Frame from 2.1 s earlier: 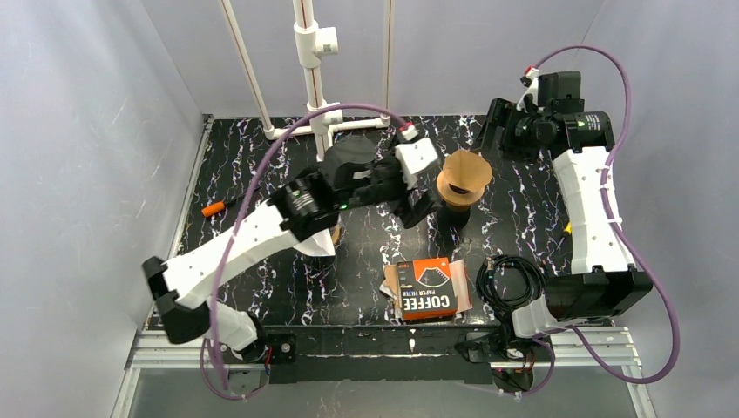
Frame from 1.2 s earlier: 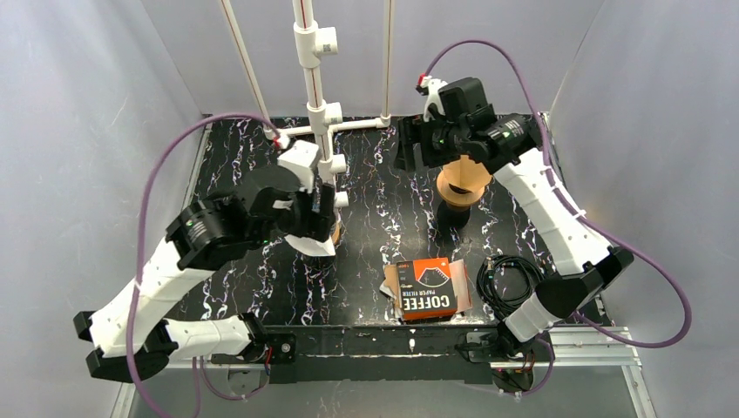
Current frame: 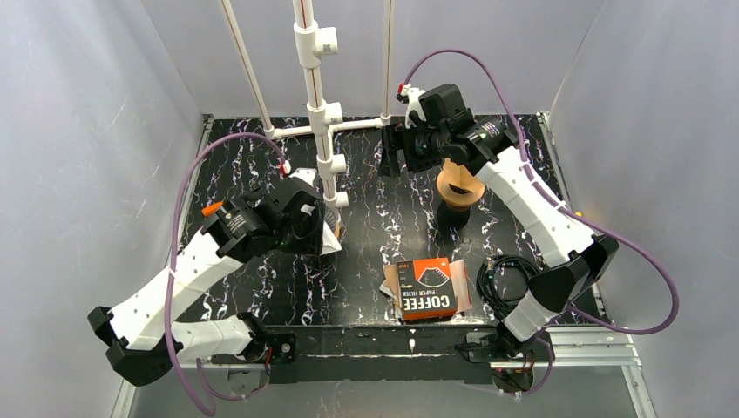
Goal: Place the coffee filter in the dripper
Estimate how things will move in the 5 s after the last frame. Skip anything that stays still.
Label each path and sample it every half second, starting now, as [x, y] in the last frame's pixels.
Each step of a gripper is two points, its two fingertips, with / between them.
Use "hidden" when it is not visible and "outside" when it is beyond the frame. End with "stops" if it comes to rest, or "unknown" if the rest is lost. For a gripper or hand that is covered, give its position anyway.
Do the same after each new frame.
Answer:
white paper coffee filter: [319, 234] [322, 229] [322, 222] [319, 220] [319, 217] [319, 216] stops
robot's left gripper: [302, 242]/[321, 243] [313, 226]/[331, 227] [308, 219]/[323, 220] [302, 218]/[329, 222] [300, 218]/[332, 224] [306, 212]/[329, 216] [301, 217]/[326, 221] [304, 216]/[330, 219] [305, 217]/[331, 220] [298, 203]/[317, 206] [287, 199]/[307, 205]
robot's right gripper: [379, 172]/[406, 164] [379, 172]/[406, 164] [379, 172]/[406, 165] [380, 176]/[406, 168] [379, 176]/[406, 169] [369, 189]/[392, 184] [355, 207]/[372, 205] [338, 209]/[351, 207] [336, 216]/[345, 216] [334, 211]/[343, 210] [333, 211]/[342, 211]

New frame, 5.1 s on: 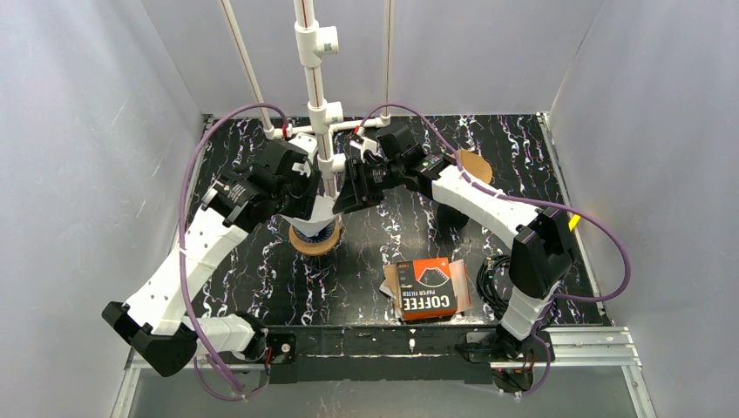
robot's left gripper: [287, 199]/[307, 205] [289, 216]/[307, 221] [286, 224]/[306, 229] [285, 211]/[308, 213] [282, 215]/[305, 214] [288, 230]/[310, 228] [290, 236]/[312, 234] [286, 235]/[311, 233] [283, 236]/[312, 234] [281, 231]/[312, 228] [279, 220]/[310, 217]
robot's right gripper: [333, 210]/[342, 211] [333, 211]/[342, 212] [336, 217]/[344, 218] [336, 220]/[345, 221] [333, 220]/[347, 221] [329, 224]/[344, 225] [329, 230]/[345, 232] [329, 232]/[346, 234] [330, 222]/[351, 224] [331, 213]/[347, 214] [333, 217]/[346, 219]

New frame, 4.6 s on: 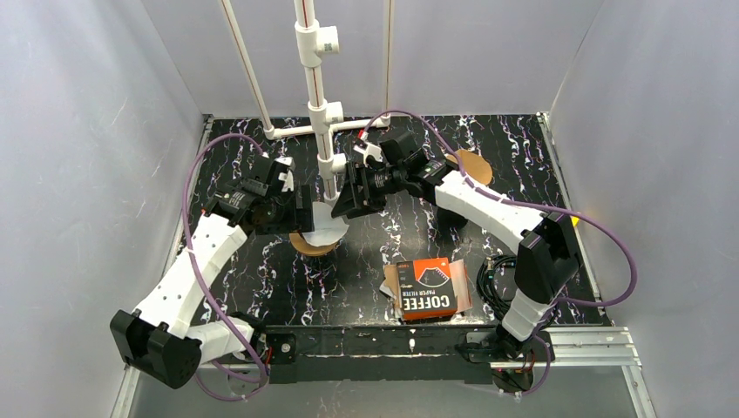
robot's left gripper: [281, 230]/[312, 228] [278, 220]/[309, 217] [273, 228]/[302, 224] [275, 229]/[304, 224] [276, 224]/[306, 219] [275, 213]/[307, 209] [264, 189]/[299, 184] [236, 197]/[269, 185] [236, 229]/[267, 214] [236, 234]/[267, 223] [242, 234]/[272, 227]
robot's right gripper: [332, 213]/[347, 215] [333, 217]/[346, 219] [334, 220]/[346, 222] [333, 221]/[350, 224] [330, 209]/[349, 212] [338, 197]/[357, 201] [380, 127]/[404, 131] [493, 112]/[527, 124] [546, 205]/[574, 224] [532, 244]/[559, 267] [513, 231]/[542, 247]

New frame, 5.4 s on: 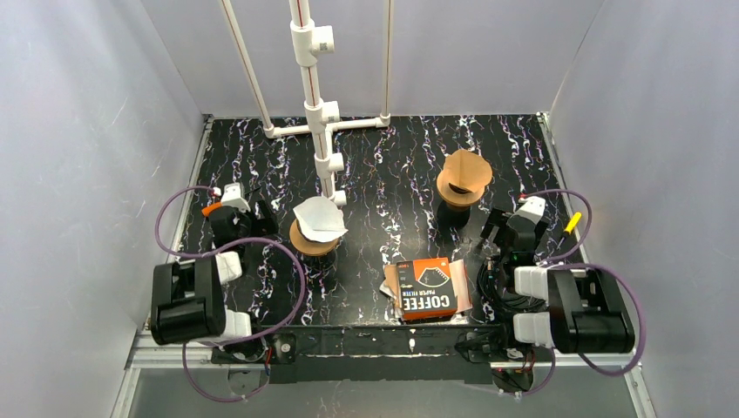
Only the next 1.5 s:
robot's right gripper: [495, 221]/[525, 230] [479, 212]/[509, 213] stops

